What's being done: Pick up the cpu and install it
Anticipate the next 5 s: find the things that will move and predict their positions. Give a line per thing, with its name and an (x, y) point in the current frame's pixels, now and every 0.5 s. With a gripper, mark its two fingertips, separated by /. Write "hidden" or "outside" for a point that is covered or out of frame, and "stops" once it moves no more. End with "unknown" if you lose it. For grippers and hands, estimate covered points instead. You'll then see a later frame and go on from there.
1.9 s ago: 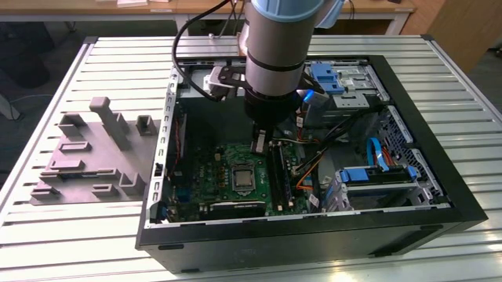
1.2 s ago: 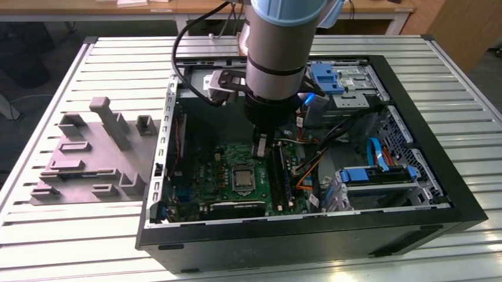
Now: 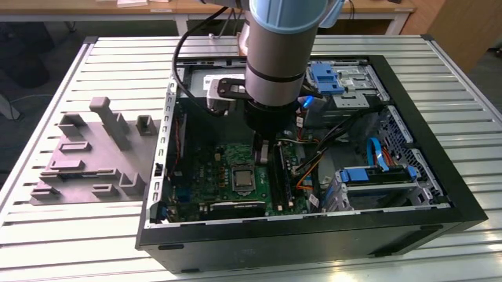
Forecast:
gripper: (263, 166)/(263, 166) (263, 167)/(263, 167) (263, 168)/(263, 168) (263, 170)/(263, 170) (264, 173)/(264, 173) (264, 174)/(264, 175) (264, 177)/(264, 177) (264, 180)/(264, 180) (264, 183)/(264, 183) (264, 185)/(264, 185) (264, 187)/(264, 188)

